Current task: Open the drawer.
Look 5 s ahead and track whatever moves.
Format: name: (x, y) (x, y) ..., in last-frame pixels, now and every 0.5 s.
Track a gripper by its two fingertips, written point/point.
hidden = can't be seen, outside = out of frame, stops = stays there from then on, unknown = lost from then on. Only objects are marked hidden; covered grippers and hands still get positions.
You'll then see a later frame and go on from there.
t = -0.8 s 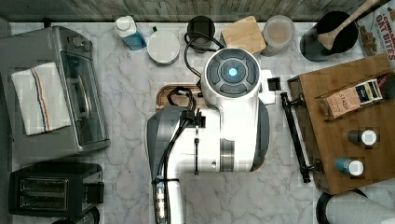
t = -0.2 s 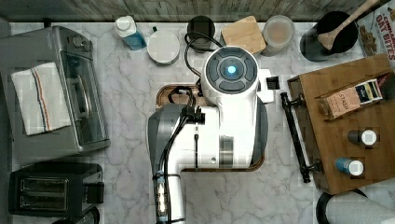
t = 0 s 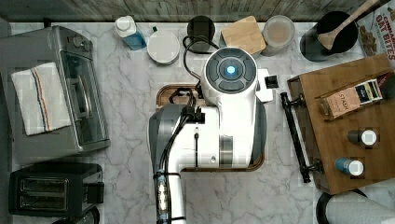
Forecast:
gripper: (239, 115)/(212, 96) (245, 120)/(214, 112) (264, 131)/(234, 131) (293, 135)/(262, 139) (301, 130)/(273, 138) (300, 133)/(273, 141) (306, 126)/(278, 134) (309, 136)/(282, 142) (306, 139)/(281, 143) (303, 136)/(277, 140) (301, 136)/(276, 141)

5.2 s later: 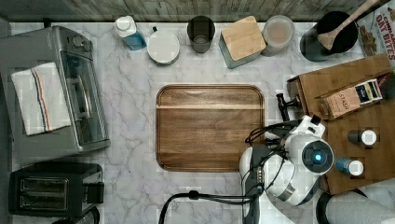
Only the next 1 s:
wooden drawer with black handle: (333, 128) (328, 129) (304, 136)
gripper: (299, 137)/(274, 142) (293, 136)/(268, 140) (267, 142)/(242, 143)

